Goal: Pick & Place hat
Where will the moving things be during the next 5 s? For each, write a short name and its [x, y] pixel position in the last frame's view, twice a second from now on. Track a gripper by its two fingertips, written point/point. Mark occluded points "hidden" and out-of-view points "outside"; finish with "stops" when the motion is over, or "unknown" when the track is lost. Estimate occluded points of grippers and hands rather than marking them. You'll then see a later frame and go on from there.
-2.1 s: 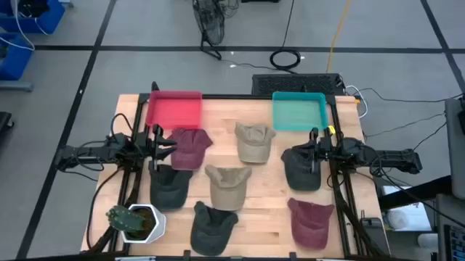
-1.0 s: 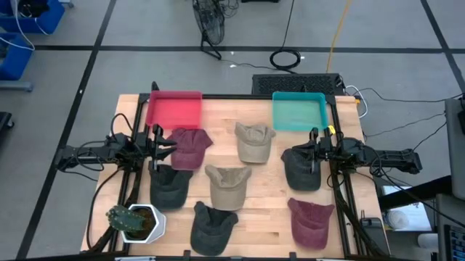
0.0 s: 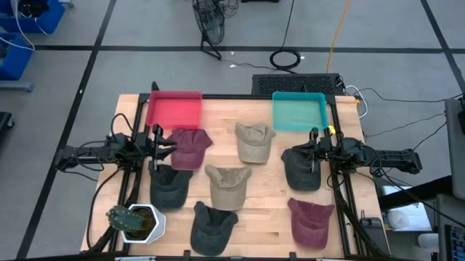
robot's left gripper: [178, 144]/[178, 148] [178, 144]/[178, 148] [178, 144]/[178, 148] [176, 137]/[176, 142] [175, 145]/[174, 150] [172, 137]/[171, 141] [183, 137]/[183, 141] [199, 137]/[199, 142] [198, 141]/[198, 145] stops
robot's right gripper: [292, 150]/[292, 150] [292, 150]/[292, 150] [292, 150]/[292, 150] [294, 147]/[294, 147] [295, 145]/[295, 145] [299, 131]/[299, 131] [282, 143]/[282, 142] [260, 158]/[261, 150] [251, 170]/[251, 163] [253, 170]/[254, 163] [253, 167]/[255, 157]

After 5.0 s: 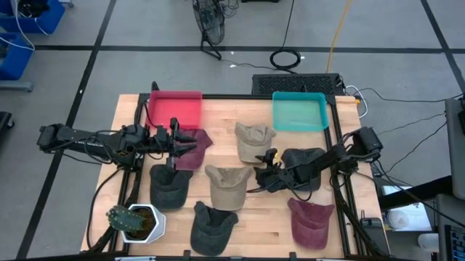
beige cap: [254, 142] [254, 142] [253, 138] [247, 138] [266, 111] [286, 103] [300, 103] [296, 109] [295, 112] stops
robot's right gripper: [253, 167]/[255, 157] [255, 159]/[257, 150] [257, 152]/[259, 147] [258, 145]/[258, 145] [278, 121]/[278, 121] [301, 117]/[302, 117] [308, 114]/[308, 114] [305, 118]/[306, 118] [301, 121]/[303, 119] [293, 124]/[297, 119] [295, 117]/[298, 115]

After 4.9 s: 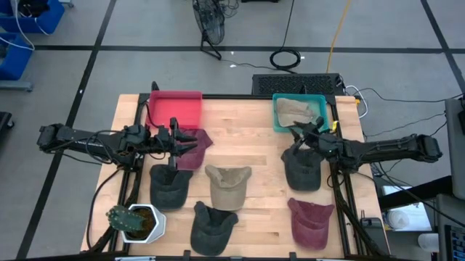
robot's left gripper: [199, 139]/[199, 144] [199, 139]/[199, 144] [199, 139]/[199, 144] [199, 139]/[199, 144] [199, 139]/[199, 144] [199, 139]/[199, 144] [199, 141]/[199, 145] [210, 164]/[208, 172] [225, 170]/[223, 183] [223, 181]/[221, 191] [225, 181]/[224, 191]
robot's right gripper: [290, 123]/[294, 120] [298, 117]/[299, 116] [296, 123]/[296, 123] [295, 123]/[295, 123] [295, 116]/[295, 116] [284, 130]/[284, 130] [270, 148]/[270, 148] [266, 156]/[266, 152] [266, 157]/[266, 151] [265, 153]/[265, 147] [265, 147]/[265, 141]

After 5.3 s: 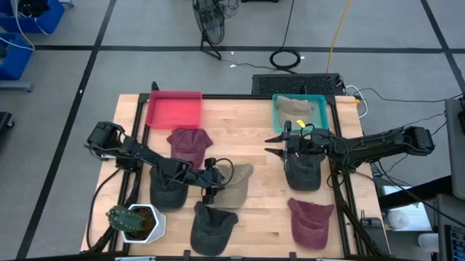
beige cap: [230, 186] [232, 180] [235, 172] [237, 162] [242, 154] [248, 149] [248, 148] [248, 148] [248, 147] [246, 145] [245, 144]
robot's left gripper: [225, 179]/[225, 189] [228, 178]/[227, 180] [232, 171]/[232, 171] [236, 159]/[236, 160] [241, 152]/[241, 153] [246, 147]/[247, 148] [245, 141]/[247, 146] [233, 134]/[235, 140] [233, 146]/[234, 152] stops
robot's right gripper: [265, 147]/[265, 141] [265, 149]/[265, 143] [265, 152]/[265, 146] [267, 155]/[267, 150] [267, 163]/[267, 158] [267, 162]/[267, 157] [270, 163]/[270, 158] [264, 167]/[264, 161] [258, 167]/[258, 157] [256, 159]/[257, 151] [255, 156]/[256, 153]

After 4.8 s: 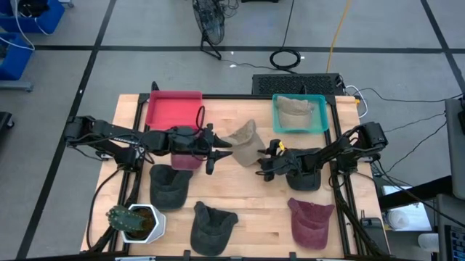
beige cap: [246, 144] [246, 138] [264, 119] [290, 104] [297, 103] [296, 107] [295, 111] stops
robot's right gripper: [255, 158]/[257, 151] [258, 149]/[258, 148] [289, 128]/[289, 128] [307, 116]/[307, 116] [309, 119]/[310, 118] [304, 123]/[305, 123] [306, 123]/[310, 121] [296, 125]/[302, 121] [292, 129]/[298, 125] [283, 132]/[287, 128] [288, 125]/[291, 123]

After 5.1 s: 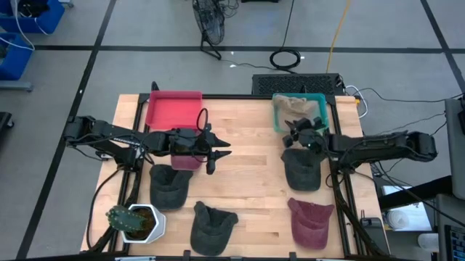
robot's right gripper: [290, 123]/[293, 121] [292, 122]/[295, 120] [287, 121]/[289, 119] [305, 112]/[309, 111] [314, 117]/[318, 116] [310, 117]/[314, 116] [304, 112]/[308, 111] [296, 113]/[299, 112] [294, 115]/[297, 114] [298, 113]/[301, 112] [290, 113]/[293, 111]

